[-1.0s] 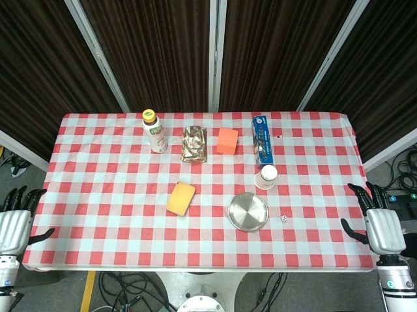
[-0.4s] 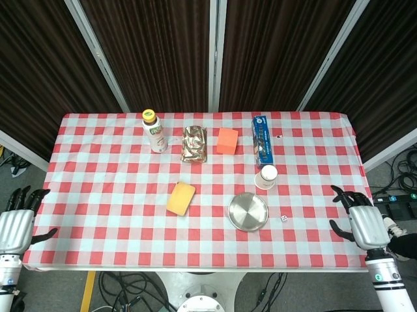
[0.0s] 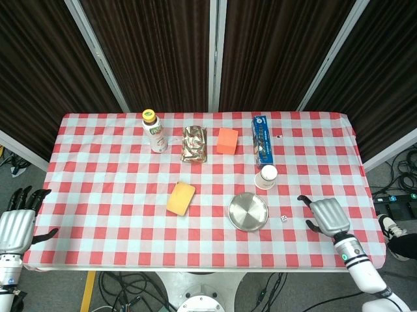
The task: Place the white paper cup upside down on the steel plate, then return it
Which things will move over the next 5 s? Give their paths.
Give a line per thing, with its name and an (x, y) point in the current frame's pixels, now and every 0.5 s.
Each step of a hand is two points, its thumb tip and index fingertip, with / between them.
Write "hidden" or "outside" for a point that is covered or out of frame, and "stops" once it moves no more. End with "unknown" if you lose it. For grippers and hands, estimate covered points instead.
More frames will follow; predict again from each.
white paper cup: (266, 177) (266, 177) (266, 177) (266, 177) (266, 177) (266, 177) (266, 177) (266, 177) (264, 183) (251, 201) (243, 206)
small white die: (284, 218) (284, 218) (283, 218) (259, 210) (242, 207) (240, 203) (240, 203) (240, 203) (240, 203) hidden hidden
right hand: (307, 221)/(298, 198) (288, 224)/(281, 211) (283, 223)/(279, 215) (260, 215)/(255, 207) (255, 206)/(248, 190) (274, 190)/(270, 162) (278, 186)/(281, 157) (266, 185)/(266, 162) (265, 190)/(263, 171) (253, 208)/(248, 190) (246, 213)/(239, 195)

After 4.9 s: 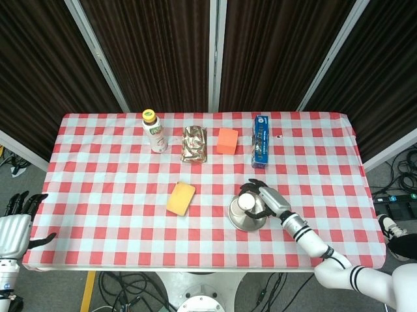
white paper cup: (242, 205) (246, 211) (245, 213) (247, 208) (248, 210) (249, 211) (245, 215) (245, 214) (245, 213) (245, 212) (244, 208)
right hand: (245, 212)/(239, 194) (248, 220)/(240, 201) (247, 222)/(239, 203) (248, 217)/(241, 199) (250, 219)/(242, 201) (250, 220)/(242, 201) (247, 224)/(239, 206) (247, 224)/(238, 205) (247, 222)/(238, 204) (248, 219)/(239, 201) (248, 216)/(240, 197)

